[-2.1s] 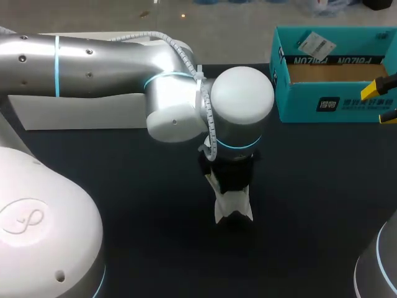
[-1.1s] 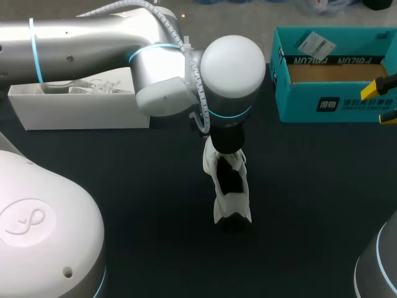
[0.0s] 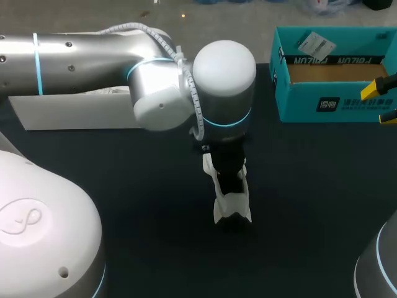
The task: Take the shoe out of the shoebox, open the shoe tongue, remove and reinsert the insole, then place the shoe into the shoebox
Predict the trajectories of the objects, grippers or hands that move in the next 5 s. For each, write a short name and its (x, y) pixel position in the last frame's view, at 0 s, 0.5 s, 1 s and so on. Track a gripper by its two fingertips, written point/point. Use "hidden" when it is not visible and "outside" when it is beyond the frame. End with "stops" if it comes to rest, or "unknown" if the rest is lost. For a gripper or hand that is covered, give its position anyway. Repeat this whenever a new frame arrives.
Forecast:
robot's left gripper: (223, 158)/(223, 158) (223, 153)/(223, 153) (232, 167)/(232, 167) (230, 167)/(230, 167) (217, 169)/(217, 169) (218, 164)/(218, 164) (228, 174)/(231, 181) (227, 186)/(244, 213) (232, 188)/(240, 219) (229, 196)/(233, 226) (233, 203)/(237, 230)

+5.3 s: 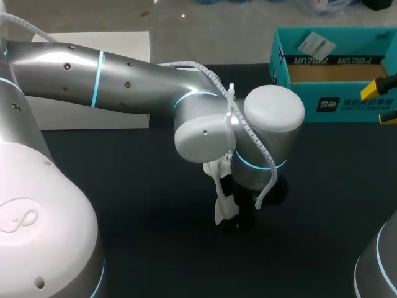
white sneaker with black logo: (228, 180) (226, 166) (224, 149) (220, 126) (217, 107) (218, 107) (193, 94) (133, 74) (74, 56) (56, 48) (55, 48)
robot's left gripper: (238, 212)/(241, 226) (235, 210)/(238, 220) (230, 182)/(234, 193) (224, 151)/(228, 161) (223, 144)/(227, 155) (223, 144)/(227, 155) (193, 125)/(195, 135) (128, 99)/(130, 108) (62, 74)/(65, 81) (48, 66)/(50, 72) (48, 65)/(50, 71)

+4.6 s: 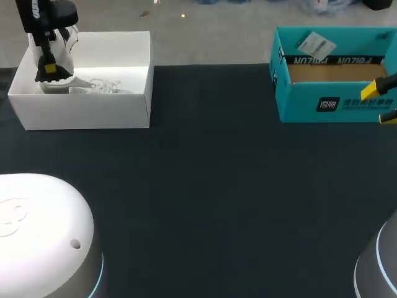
white sneaker with black logo: (54, 47) (56, 48) (51, 37) (46, 26) (46, 19) (54, 18) (60, 20) (65, 28) (71, 36) (81, 41) (86, 51)
robot's left gripper: (49, 65)/(51, 71) (47, 66)/(48, 72) (21, 51)/(21, 57) (23, 38)/(22, 44) (29, 35)/(29, 40) (26, 34)/(22, 39) (25, 34)/(17, 37) (21, 31)/(12, 32) (22, 33)/(13, 34) (38, 38)/(30, 39) (43, 47)/(35, 49)

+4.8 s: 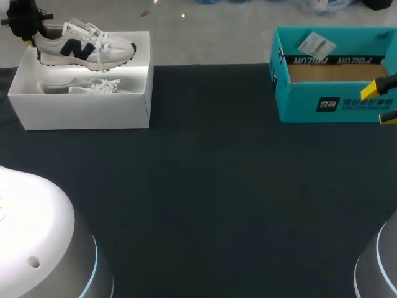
white sneaker with black logo: (84, 47) (89, 56) (93, 65) (96, 70) stops
robot's left gripper: (43, 44)/(35, 45) (46, 56)/(39, 57) (56, 66)/(49, 67) (62, 65)/(48, 68) (62, 50)/(36, 54) (56, 45)/(28, 48) (53, 54)/(25, 56) (50, 71)/(27, 71) (47, 81)/(31, 81) (44, 85)/(34, 84) (49, 94)/(37, 93)

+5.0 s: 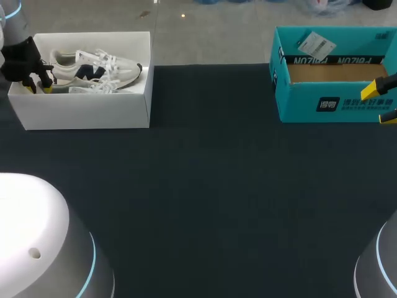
white sneaker with black logo: (86, 99) (85, 97) (87, 96) (82, 73) (77, 56) (74, 50) (81, 50) (97, 55) (134, 86) (173, 110) (190, 132)
robot's left gripper: (49, 94)/(37, 93) (48, 99)/(37, 99) (45, 95)/(40, 95) (41, 74)/(37, 74) (30, 54)/(26, 54) (24, 50)/(20, 50) (24, 52)/(20, 52) (44, 55)/(40, 55) (81, 84)/(77, 83) (120, 105)/(116, 105) (135, 126)/(131, 125)

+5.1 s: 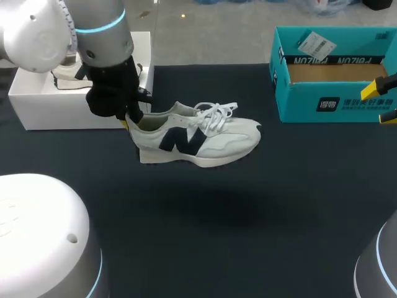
white sneaker with black logo: (193, 136) (201, 145) (206, 151) (208, 153) (216, 162) (215, 177) (216, 192) (217, 200) (218, 202) stops
robot's left gripper: (136, 129)/(132, 128) (144, 134)/(140, 133) (147, 138)/(143, 137) (148, 137)/(144, 136) (156, 147)/(151, 146) (158, 164)/(154, 163) (162, 185)/(158, 184) (174, 187)/(160, 181) (186, 174)/(154, 169) (172, 164)/(141, 172) (163, 155)/(140, 174)

